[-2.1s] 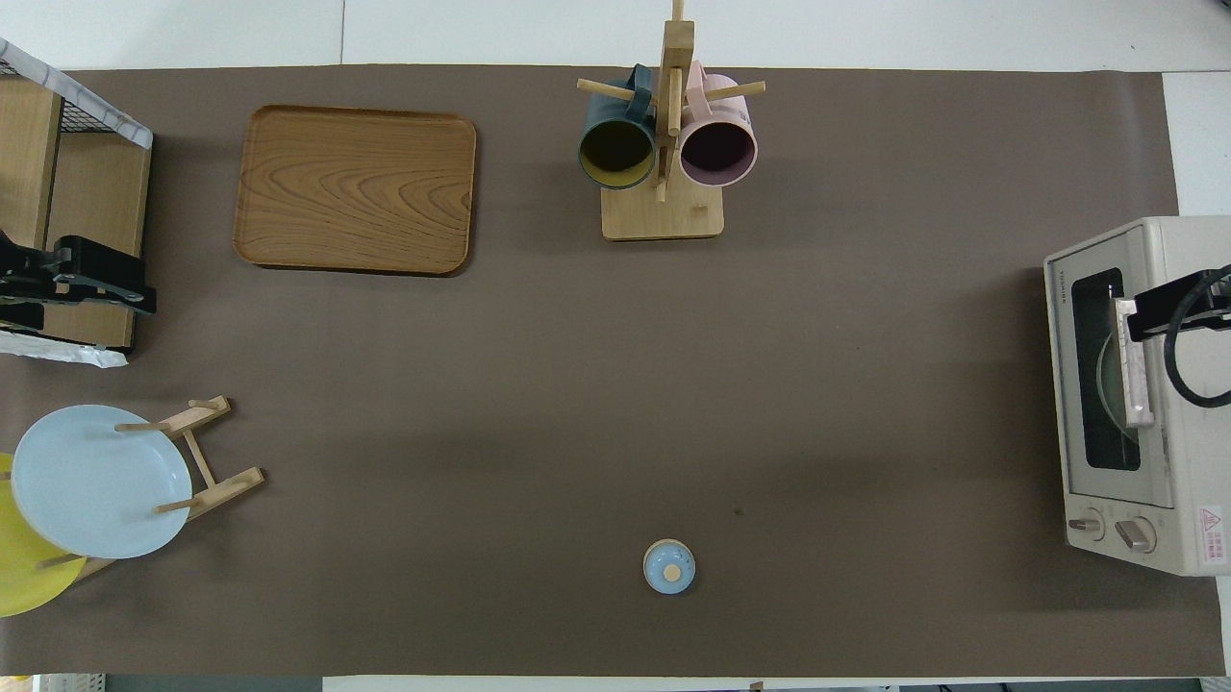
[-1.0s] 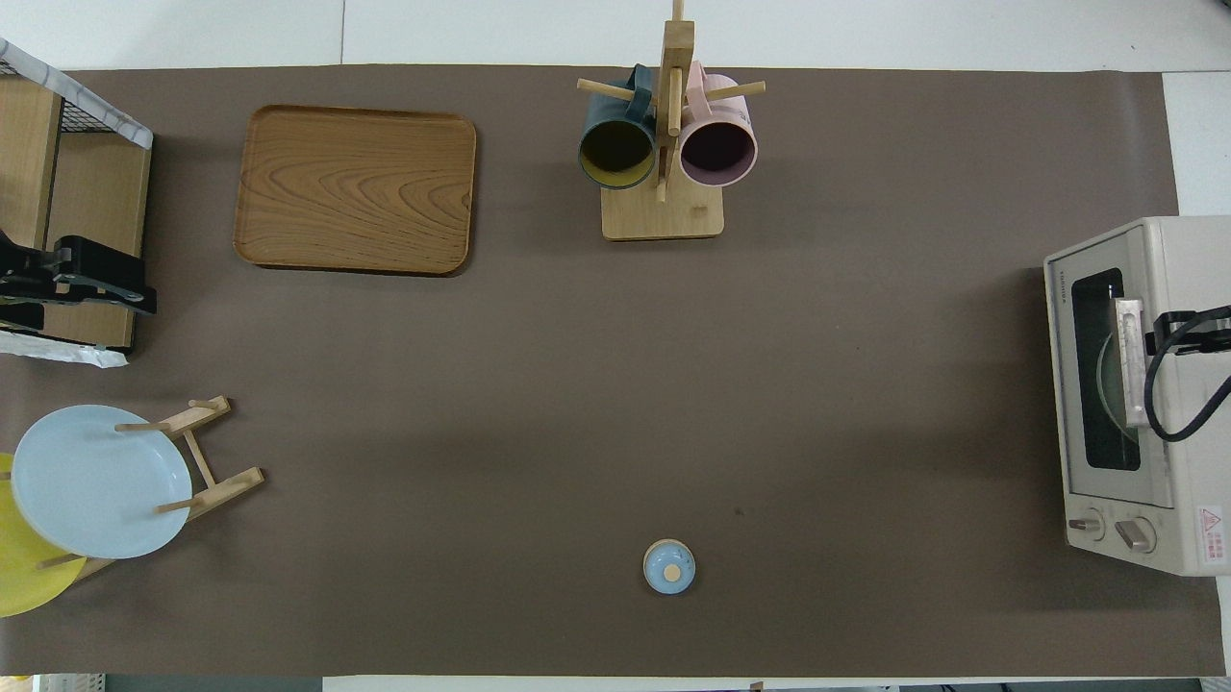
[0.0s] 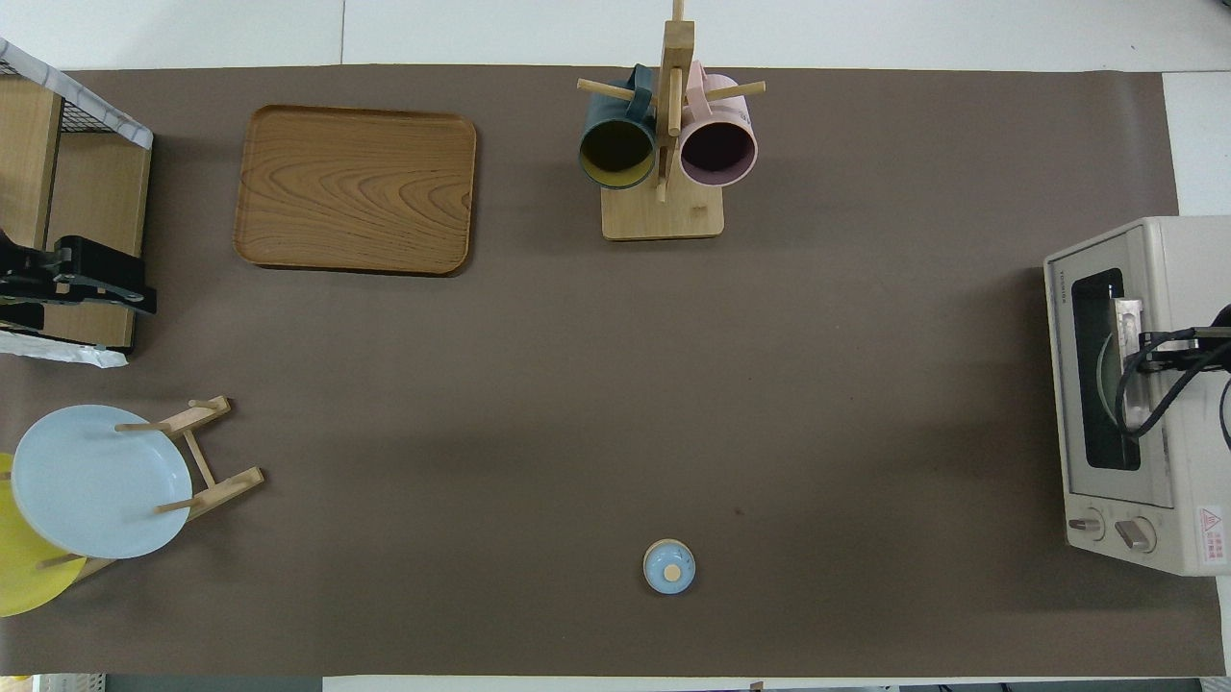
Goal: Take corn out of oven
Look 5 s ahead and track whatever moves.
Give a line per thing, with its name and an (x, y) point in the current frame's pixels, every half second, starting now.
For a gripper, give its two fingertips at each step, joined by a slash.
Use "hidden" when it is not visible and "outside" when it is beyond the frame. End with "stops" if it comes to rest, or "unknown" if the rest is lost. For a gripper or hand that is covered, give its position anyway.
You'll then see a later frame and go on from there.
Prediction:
toaster oven door: (1110, 367) (1075, 369) (1043, 371) (1009, 375) (996, 377) stops
light green plate: (1150, 381) (1150, 381) hidden hidden hidden hidden (1091, 382) (1091, 377) (1094, 373) (1077, 365) hidden
robot's right gripper: (1142, 361)/(1142, 361) (1071, 349)/(1071, 349) (997, 348)/(997, 348) (941, 351)/(940, 351) (925, 343)/(924, 343) (942, 335)/(937, 335) (1027, 360)/(998, 356) (1029, 376)/(1004, 375) (1021, 379)/(1019, 379) (935, 360)/(932, 360) (705, 383)/(703, 383)

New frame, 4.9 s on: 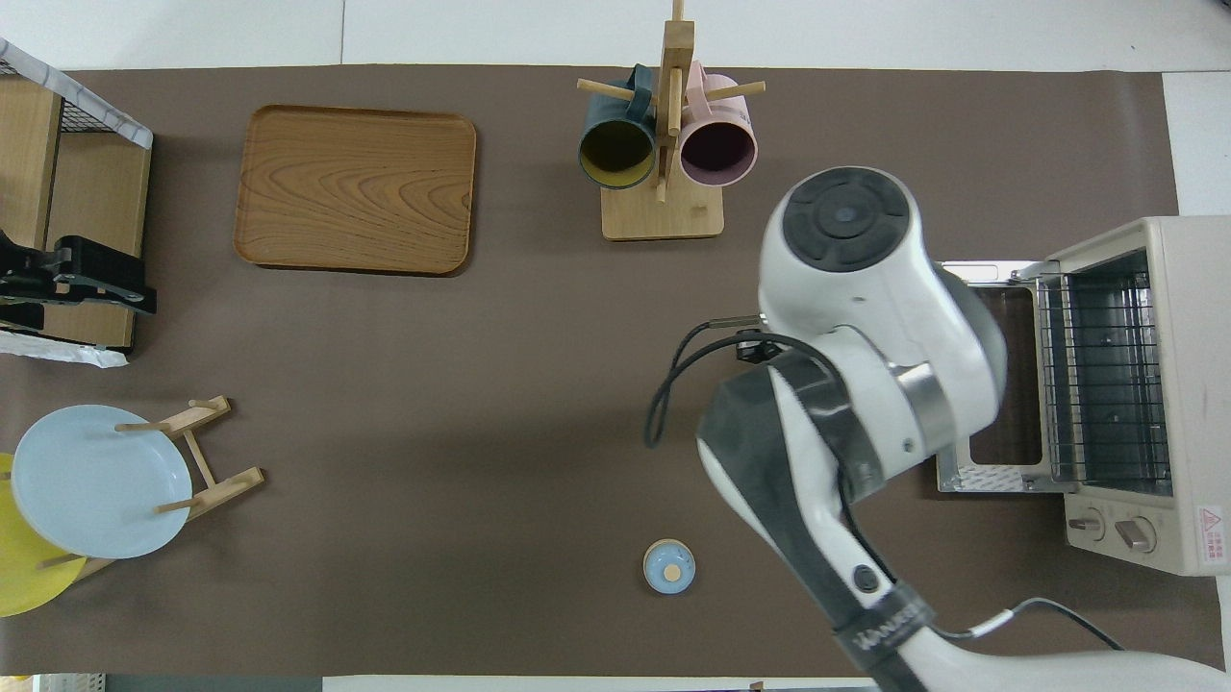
toaster oven door: (996, 377) (996, 377) (996, 377) (996, 377) (996, 377) (996, 377) (996, 377) (1009, 375) (1059, 370) (1110, 367) (1110, 367)
light green plate: hidden (679, 401) (641, 417) stops
yellow corn cob: hidden (691, 401) (647, 415) hidden (640, 415) (640, 415) (640, 415) (640, 417) (636, 420) (622, 409) (562, 353)
robot's left gripper: (140, 295)/(30, 311) (135, 294)/(25, 312) (134, 294)/(25, 312) (135, 295)/(26, 313) (211, 292)/(109, 303) (403, 306)/(318, 307) (560, 345)/(489, 336) (646, 382)/(580, 365) (657, 392)/(593, 373) (647, 387)/(608, 377) (540, 273)/(496, 274)
robot's right gripper: (763, 370)/(761, 370) (610, 390)/(609, 390) (576, 402)/(565, 400) (636, 378)/(609, 373) (839, 358)/(815, 355) (918, 371)/(904, 369) (925, 369)/(913, 369) (924, 371)/(924, 371) (1054, 362)/(1054, 362) (1202, 375)/(1201, 375) (1160, 356)/(1156, 356)

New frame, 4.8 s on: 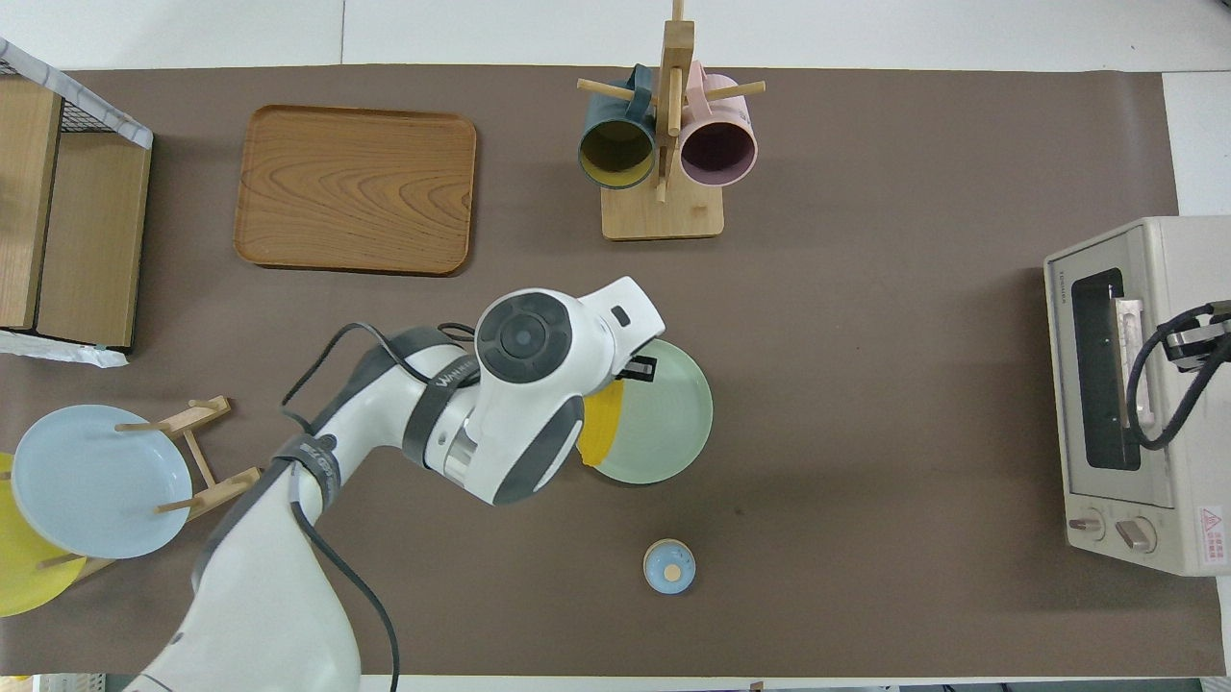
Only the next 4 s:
yellow corn cob: (606, 392) (484, 283) (346, 186) (341, 181) stops
robot's left gripper: (606, 340)/(565, 335) (425, 204)/(382, 212) (360, 152)/(322, 158) (355, 152)/(318, 155) (345, 140)/(280, 144) (179, 113)/(92, 123) (84, 212)/outside (88, 336)/outside (123, 315)/(21, 320)
robot's right gripper: (1171, 357)/(1170, 357) (1174, 359)/(1135, 364) (1223, 347)/(1114, 360) (1227, 341)/(1116, 355) (1198, 336)/(1088, 354) (1194, 326)/(1086, 344) stops

